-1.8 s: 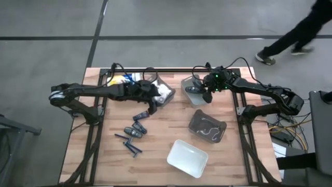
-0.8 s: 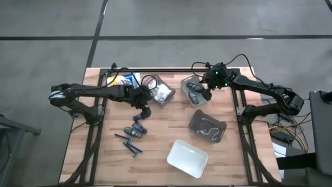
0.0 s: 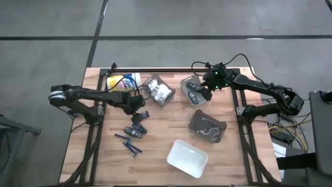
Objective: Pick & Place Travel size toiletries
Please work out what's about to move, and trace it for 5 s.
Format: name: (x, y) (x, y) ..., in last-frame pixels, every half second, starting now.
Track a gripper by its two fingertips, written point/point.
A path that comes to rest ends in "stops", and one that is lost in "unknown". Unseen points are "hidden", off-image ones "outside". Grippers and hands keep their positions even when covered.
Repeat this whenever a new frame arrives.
dark blue toiletry tube: (141, 116) (146, 112) (149, 112) (150, 112) (153, 112) (155, 111) (159, 112) (167, 112) (176, 108) (179, 108) (180, 108)
robot's left gripper: (134, 109)/(138, 117) (135, 111)/(139, 118) (144, 103)/(145, 112) (149, 103)/(145, 111) (149, 106)/(147, 114) (150, 111)/(150, 115) (150, 112)/(150, 116) (160, 111)/(159, 115) (169, 106)/(168, 111) (172, 108)/(172, 111) (175, 106)/(175, 110)
robot's right gripper: (197, 91)/(199, 86) (197, 91)/(199, 86) (199, 89)/(201, 84) (201, 87)/(203, 82) (201, 87)/(202, 83) (201, 86)/(202, 83) (202, 86)/(202, 85) (203, 88)/(203, 87) (199, 91)/(199, 88) (194, 101)/(192, 93) (191, 106)/(189, 98)

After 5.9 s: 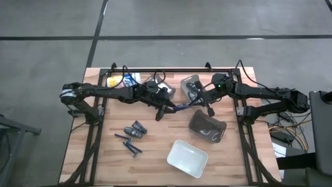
dark blue toiletry tube: (182, 107) (189, 109) (196, 111) (199, 113) (201, 115) (203, 116) (203, 117) (201, 122) (198, 125) stops
robot's left gripper: (176, 105)/(176, 110) (176, 102)/(176, 110) (169, 101)/(169, 108) (165, 104)/(165, 112) (164, 106)/(163, 113) (164, 106)/(164, 113) (165, 105)/(165, 112) (165, 105)/(165, 113) (166, 106)/(165, 113) (166, 110)/(165, 118) (166, 116)/(165, 124)
robot's right gripper: (188, 105)/(188, 105) (190, 106)/(190, 106) (199, 108)/(199, 108) (210, 110)/(210, 110) (210, 113)/(210, 113) (208, 114)/(208, 114) (206, 114)/(206, 114) (206, 115)/(206, 114) (210, 117)/(210, 114) (210, 117)/(210, 114) (205, 116)/(205, 114)

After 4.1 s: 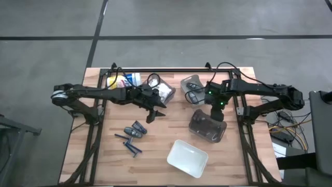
robot's left gripper: (166, 107)/(165, 114) (166, 112)/(165, 120) (166, 117)/(165, 125) (164, 119)/(163, 126) (158, 120)/(158, 128) (155, 120)/(154, 128) (150, 122)/(149, 129) (141, 126)/(138, 133) (145, 124)/(142, 131) (145, 124)/(143, 131) (148, 125)/(147, 129)
robot's right gripper: (211, 117)/(211, 114) (210, 117)/(210, 115) (205, 116)/(205, 115) (202, 117)/(202, 116) (206, 116)/(205, 113) (215, 113)/(214, 108) (210, 105)/(211, 100) (208, 106)/(209, 100) stops

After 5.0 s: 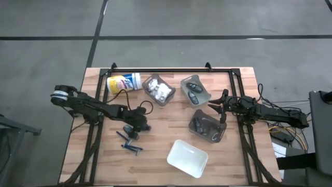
dark blue toiletry tube: (144, 127) (151, 125) (159, 123) (169, 122) (184, 123) (200, 126) (208, 128) (208, 129) (208, 129) stops
robot's left gripper: (148, 125)/(147, 129) (160, 123)/(159, 126) (164, 119)/(163, 124) (171, 118)/(170, 123) (188, 119)/(187, 124) (206, 128)/(204, 132) (214, 130)/(212, 134) (210, 125)/(209, 129) (210, 127)/(208, 130) (210, 126)/(208, 131) (211, 122)/(208, 130)

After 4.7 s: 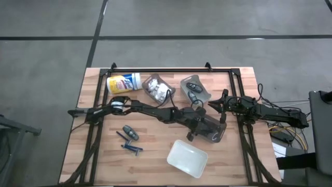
robot's left gripper: (210, 125)/(207, 131) (211, 123)/(208, 131) (207, 121)/(203, 129) (189, 116)/(186, 125) (166, 116)/(164, 124) (154, 127)/(150, 135) (139, 127)/(135, 134) (136, 119)/(133, 126) (133, 117)/(129, 126) (132, 122)/(126, 131) (132, 127)/(128, 137)

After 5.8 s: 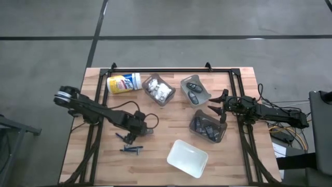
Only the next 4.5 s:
gray roll-on deodorant bottle: (145, 131) (157, 121) (170, 111) (184, 100) (196, 92) (199, 92) (199, 95) stops
white plastic bin: (187, 158) (187, 158) (187, 158) (187, 158) (187, 158) (187, 158) (187, 158) (187, 158) (185, 157) (180, 154)
robot's left gripper: (142, 126)/(138, 135) (148, 129)/(145, 135) (170, 116)/(168, 124) (179, 96)/(180, 104) (192, 88)/(192, 95) (193, 86)/(194, 93) (188, 93)/(188, 102) (182, 128)/(179, 135) (178, 147)/(177, 148) (170, 143)/(170, 144)

